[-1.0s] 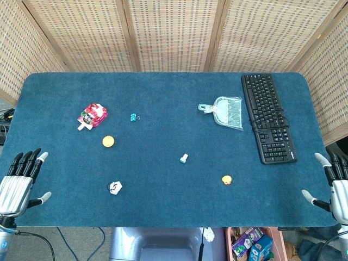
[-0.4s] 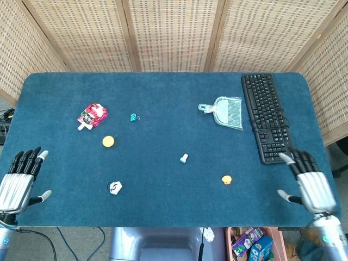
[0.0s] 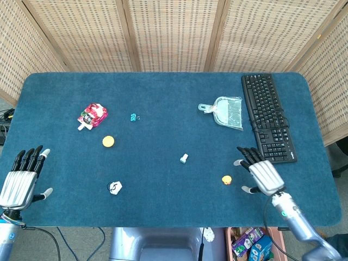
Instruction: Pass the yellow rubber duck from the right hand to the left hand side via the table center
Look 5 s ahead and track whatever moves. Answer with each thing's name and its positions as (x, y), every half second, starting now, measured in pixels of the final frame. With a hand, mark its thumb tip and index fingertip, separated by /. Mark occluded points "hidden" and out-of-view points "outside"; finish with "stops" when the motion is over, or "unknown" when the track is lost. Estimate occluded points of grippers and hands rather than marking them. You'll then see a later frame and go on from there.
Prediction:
yellow rubber duck: (227, 180) (227, 180) (227, 181) (221, 175) (190, 159) (164, 153) (163, 157) stops
left robot hand: (52, 189)/(49, 150) (54, 188)/(52, 148) (54, 187)/(52, 147) (54, 187)/(52, 147) (52, 185)/(48, 146) (49, 184)/(44, 144) (48, 182)/(42, 142) (47, 182)/(42, 141) (62, 176)/(61, 137) (102, 167)/(115, 133) (142, 166)/(157, 143)
right robot hand: (243, 188)/(235, 164) (229, 187)/(222, 169) (229, 186)/(225, 175) (223, 180)/(219, 169) (193, 164)/(187, 154) (167, 157)/(160, 148) (166, 161)/(159, 152) (172, 160)/(158, 141) (234, 150)/(227, 118) (290, 164)/(298, 129) (302, 167)/(314, 132)

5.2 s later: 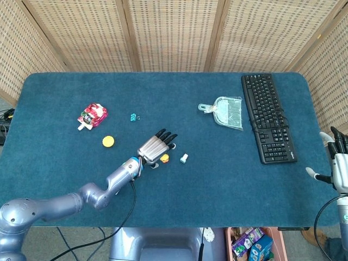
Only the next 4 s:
yellow rubber duck: (164, 158) (164, 158) (164, 159) (154, 152) (118, 137) (105, 138) stops
left robot hand: (157, 165)/(174, 147) (159, 164)/(172, 150) (159, 164)/(168, 155) (150, 156)/(158, 147) (114, 142)/(120, 131) (103, 143)/(107, 133) (103, 146)/(108, 133) (102, 147)/(109, 123) (101, 145)/(110, 111)
right robot hand: (307, 169)/(321, 133) (307, 169)/(320, 133) (307, 169)/(321, 133) (306, 169)/(319, 133) (303, 170)/(315, 135) (299, 171)/(311, 135) stops

